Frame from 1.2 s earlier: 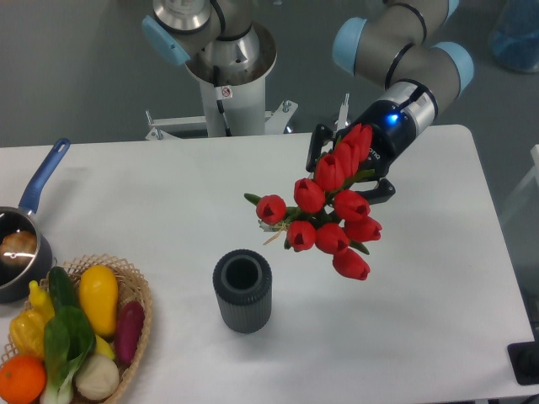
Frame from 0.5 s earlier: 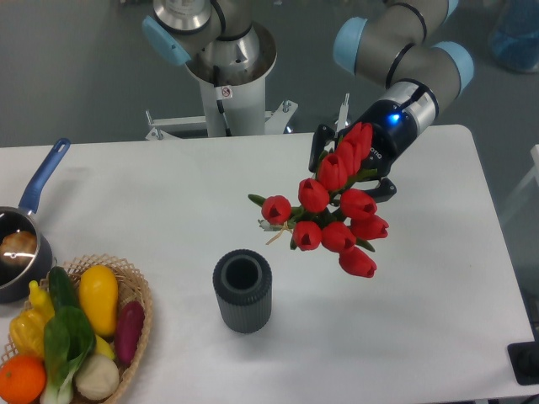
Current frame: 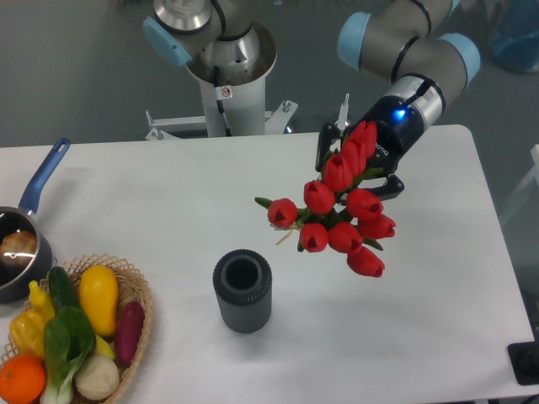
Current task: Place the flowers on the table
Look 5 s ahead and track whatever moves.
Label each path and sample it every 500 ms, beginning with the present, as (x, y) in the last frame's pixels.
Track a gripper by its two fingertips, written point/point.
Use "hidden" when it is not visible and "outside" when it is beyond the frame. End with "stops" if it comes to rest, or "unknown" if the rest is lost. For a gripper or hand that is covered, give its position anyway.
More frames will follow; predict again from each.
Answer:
red tulip bouquet: (340, 205) (362, 215) (383, 225) (387, 240) (377, 257) (367, 273) (357, 286) (348, 287) (340, 285) (332, 283) (330, 283)
gripper: (326, 210)/(313, 198) (339, 224)/(326, 214) (378, 220)/(364, 212) (397, 226)/(383, 220) (386, 233)/(374, 227) (380, 254)/(369, 247) (371, 268)/(360, 260) (357, 263)/(346, 255) (349, 259)/(338, 250) (346, 258)/(333, 246) (351, 257)/(335, 243)

